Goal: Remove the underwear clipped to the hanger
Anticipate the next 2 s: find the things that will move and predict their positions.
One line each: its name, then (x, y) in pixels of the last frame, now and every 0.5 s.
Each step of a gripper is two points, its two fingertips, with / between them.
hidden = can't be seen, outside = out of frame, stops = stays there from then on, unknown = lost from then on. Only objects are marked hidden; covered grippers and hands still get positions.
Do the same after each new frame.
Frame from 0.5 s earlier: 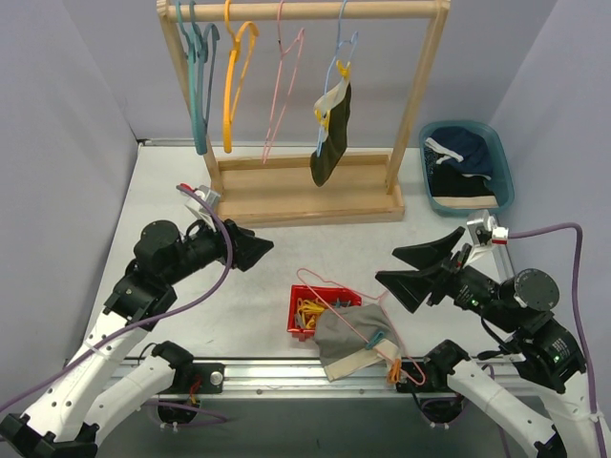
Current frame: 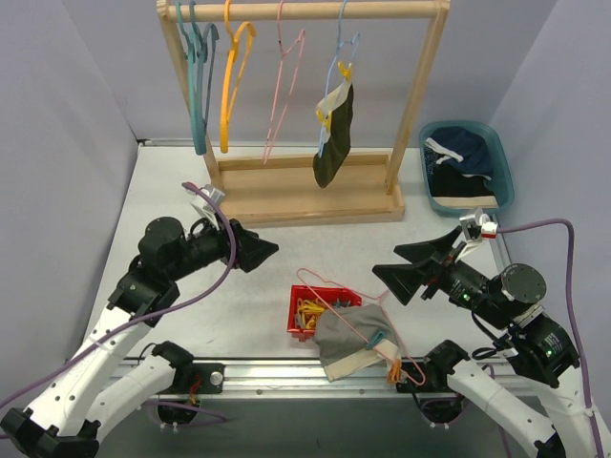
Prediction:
robot's left gripper: (258, 235)/(277, 245) (282, 249)/(279, 274) (286, 274)/(264, 306) (286, 276)/(262, 309) (283, 287)/(257, 322)

